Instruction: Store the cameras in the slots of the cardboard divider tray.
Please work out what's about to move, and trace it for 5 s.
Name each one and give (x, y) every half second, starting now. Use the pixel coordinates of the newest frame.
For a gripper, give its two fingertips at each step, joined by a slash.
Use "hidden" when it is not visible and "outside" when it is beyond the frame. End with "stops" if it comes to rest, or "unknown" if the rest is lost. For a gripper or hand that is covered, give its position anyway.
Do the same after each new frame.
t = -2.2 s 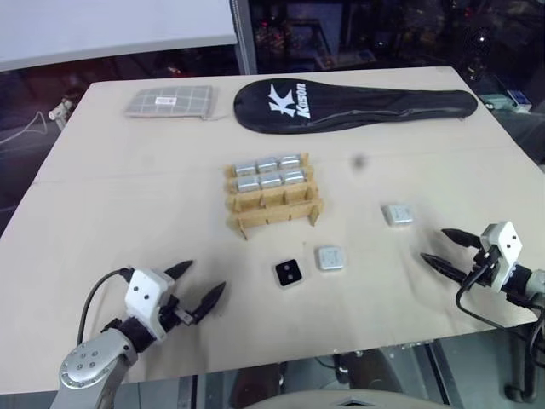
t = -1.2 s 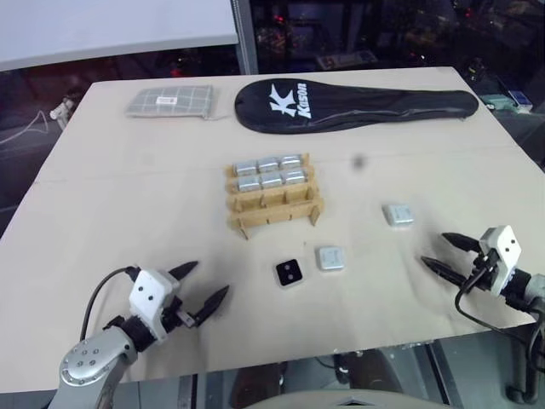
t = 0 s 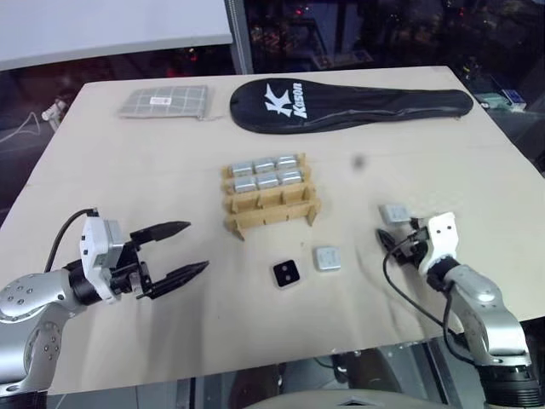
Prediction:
small silver camera: (394, 214) (375, 204) (353, 191) (319, 186) (266, 202) (258, 208) (253, 207) (240, 203) (237, 198) (241, 194) (248, 199)
left gripper: (191, 223)/(209, 262) (206, 208)/(226, 244) (222, 191)/(245, 224) (240, 177)/(264, 207) (256, 179)/(275, 207) (261, 188)/(274, 208) (260, 196)/(265, 206) (244, 192)/(251, 204) (240, 188)/(248, 202) (244, 185)/(252, 199) (250, 189)/(258, 203)
right gripper: (407, 219)/(376, 229) (381, 198)/(360, 215) (354, 179)/(343, 203) (314, 168)/(316, 199) (257, 186)/(267, 217) (249, 191)/(259, 222) (283, 197)/(290, 231) (366, 215)/(364, 253) (419, 230)/(416, 270) (433, 222)/(429, 264) (433, 214)/(428, 257)

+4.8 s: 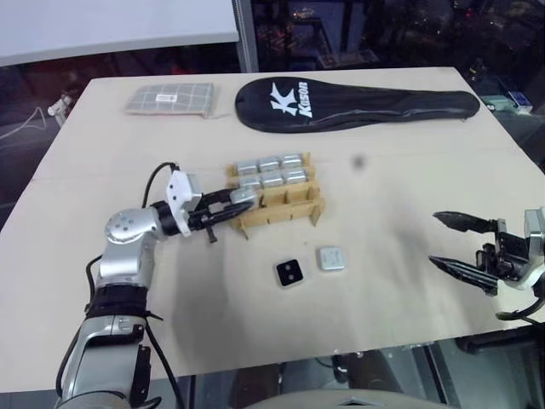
small silver camera: (331, 258) (331, 258) (332, 258) (328, 258) (330, 258) (330, 260) (307, 202) (280, 203) (270, 213) (270, 209) (266, 177)
left gripper: (247, 189)/(255, 203) (253, 188)/(262, 204) (256, 183)/(264, 210) (230, 181)/(236, 224) (196, 219)/(207, 269) (188, 224)/(203, 273) (257, 207)/(274, 239) (266, 195)/(282, 220) (270, 201)/(279, 216) (271, 198)/(278, 211) (267, 170)/(275, 182)
right gripper: (433, 215)/(427, 257) (435, 214)/(428, 257) (437, 216)/(429, 259) (405, 222)/(400, 266) (335, 236)/(339, 279) (325, 248)/(329, 273) (303, 186)/(305, 216) (275, 188)/(279, 219) (263, 199)/(271, 229) (276, 196)/(281, 245) (368, 222)/(362, 267)

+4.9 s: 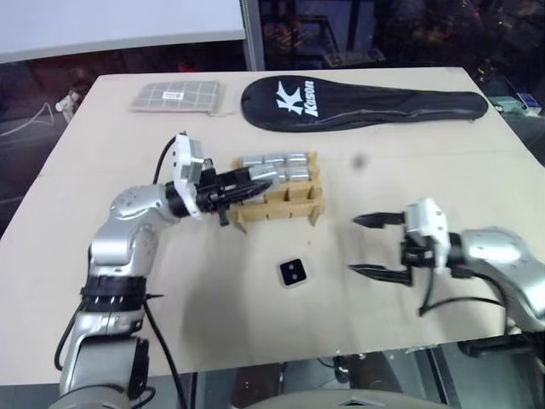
small silver camera: (253, 198) (252, 198) (251, 197) (251, 197) (252, 197) (245, 198) (242, 199) (242, 199) (243, 199) (244, 199) hidden
small silver camera: (264, 177) (272, 177) (279, 185) (276, 186) (276, 193) (270, 196) (268, 197) (268, 197) (268, 196) (269, 196) hidden
black-faced silver camera: (293, 273) (292, 273) (291, 273) (291, 273) (292, 273) (287, 274) (285, 274) (288, 258) (292, 233) (296, 208) (286, 202)
cardboard divider tray: (278, 191) (277, 191) (276, 191) (276, 191) (276, 191) (269, 192) stops
left gripper: (266, 170)/(273, 182) (272, 170)/(279, 181) (279, 176)/(286, 189) (277, 179)/(283, 191) (276, 178)/(283, 202) (247, 154)/(253, 190) (192, 210)/(200, 253) (197, 232)/(206, 273) (230, 214)/(239, 249) (263, 196)/(272, 225) (277, 189)/(285, 208)
right gripper: (353, 220)/(348, 267) (431, 232)/(415, 269) (441, 224)/(423, 264) (438, 223)/(421, 262) (437, 222)/(420, 261) (413, 226)/(399, 268) (327, 243)/(328, 286) (292, 235)/(297, 275) (294, 213)/(298, 249) (296, 190)/(299, 222) (284, 184)/(288, 217)

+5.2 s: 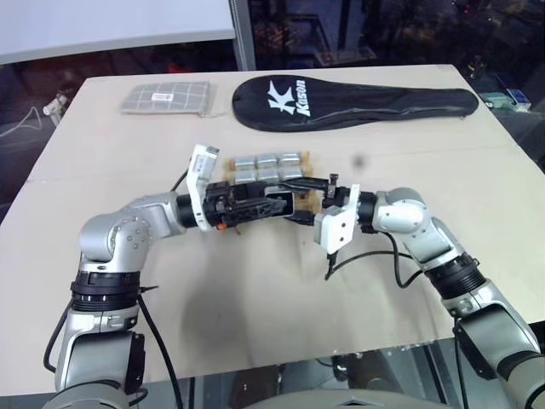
black-faced silver camera: (280, 202) (281, 196) (289, 182) (297, 182) (297, 185) (300, 183) (297, 195) stops
left gripper: (280, 187)/(288, 203) (281, 180)/(287, 191) (289, 169)/(296, 181) (298, 171)/(305, 184) (299, 173)/(307, 187) (301, 171)/(310, 184) (300, 167)/(307, 196) (281, 168)/(287, 204) (249, 178)/(256, 218) (195, 207)/(210, 249) (181, 221)/(204, 265)
right gripper: (278, 183)/(283, 217) (295, 185)/(295, 225) (352, 195)/(340, 239) (400, 215)/(385, 253) (414, 225)/(399, 262) (411, 223)/(397, 261) (411, 223)/(397, 261) (407, 224)/(393, 262) (389, 214)/(375, 252) (329, 172)/(318, 210) (300, 175)/(297, 213)

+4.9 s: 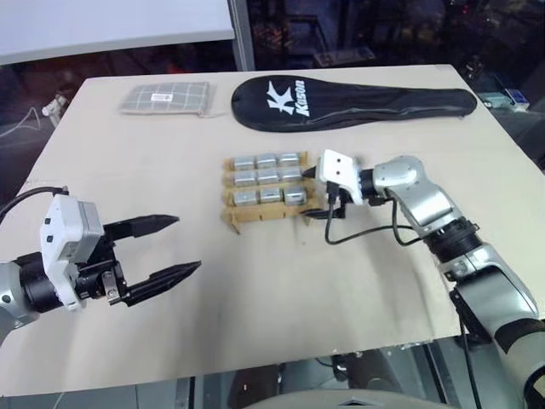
black-faced silver camera: (295, 196) (290, 195) (285, 195) (285, 195) (288, 196) (288, 195) (290, 192) (288, 178) (279, 187) stops
right gripper: (301, 174)/(301, 213) (296, 178)/(294, 209) (291, 182)/(291, 203) (289, 183)/(290, 203) (289, 180)/(289, 204) (289, 179)/(288, 202) (289, 180)/(289, 198) (287, 166)/(287, 183) (279, 175)/(278, 191) stops

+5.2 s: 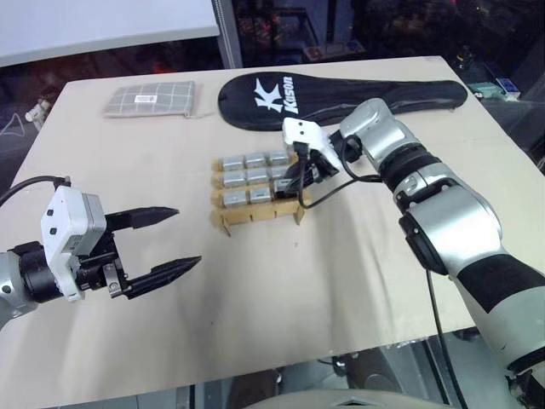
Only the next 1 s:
small silver camera: (235, 199) (237, 197) (247, 195)
small silver camera: (260, 195) (262, 192) (272, 191)
black-faced silver camera: (284, 188) (286, 188) (296, 188)
cardboard divider tray: (261, 191) (261, 188) (271, 186)
left gripper: (180, 211)/(202, 257) (183, 212)/(205, 258) (168, 231)/(198, 261)
right gripper: (284, 175)/(284, 192) (286, 158)/(283, 189) (349, 175)/(345, 207)

